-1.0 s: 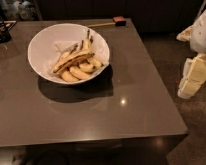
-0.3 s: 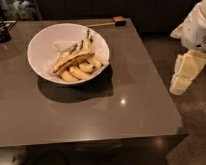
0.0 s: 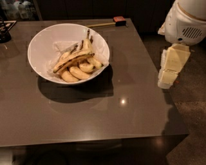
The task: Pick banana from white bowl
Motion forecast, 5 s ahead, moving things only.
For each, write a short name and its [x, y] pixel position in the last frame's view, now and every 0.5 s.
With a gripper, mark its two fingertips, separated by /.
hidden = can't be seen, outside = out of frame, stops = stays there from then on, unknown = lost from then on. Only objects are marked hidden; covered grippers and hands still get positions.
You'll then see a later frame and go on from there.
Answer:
robot gripper: [164, 87]/[159, 33] [150, 82]/[141, 31] [146, 80]/[139, 28] [129, 72]/[118, 25] [112, 64]/[98, 22] [102, 63]/[91, 23] [93, 62]/[83, 25] [84, 62]/[78, 28] [79, 65]/[77, 36] [79, 69]/[78, 42] [79, 69]/[79, 48]

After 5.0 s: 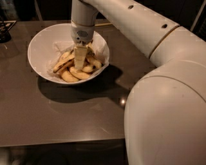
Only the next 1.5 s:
brown-streaked banana: [73, 59] [74, 60] [75, 57] [77, 54]
robot gripper: [79, 69]/[79, 48] [79, 65]/[79, 54] [80, 61]/[81, 52] [83, 60]/[84, 49]

